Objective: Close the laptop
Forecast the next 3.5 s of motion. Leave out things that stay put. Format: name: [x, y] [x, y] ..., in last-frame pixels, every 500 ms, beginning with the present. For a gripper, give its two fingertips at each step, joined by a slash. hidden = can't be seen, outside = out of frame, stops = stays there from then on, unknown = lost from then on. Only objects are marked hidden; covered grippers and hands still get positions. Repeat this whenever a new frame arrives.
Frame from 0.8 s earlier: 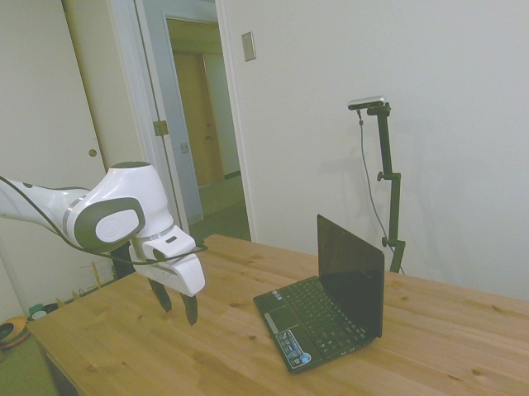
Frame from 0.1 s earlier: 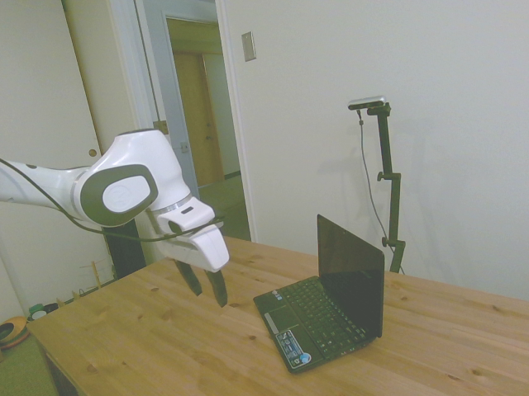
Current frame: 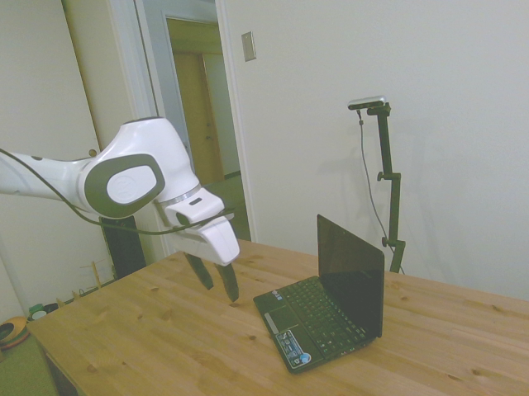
robot gripper: [210, 289]/[234, 301] [295, 244]/[325, 255] [363, 217]/[398, 224] [367, 219]/[398, 226] [370, 222]/[394, 228] [365, 230]/[378, 233] [350, 242]/[354, 243] [317, 248]/[321, 250]

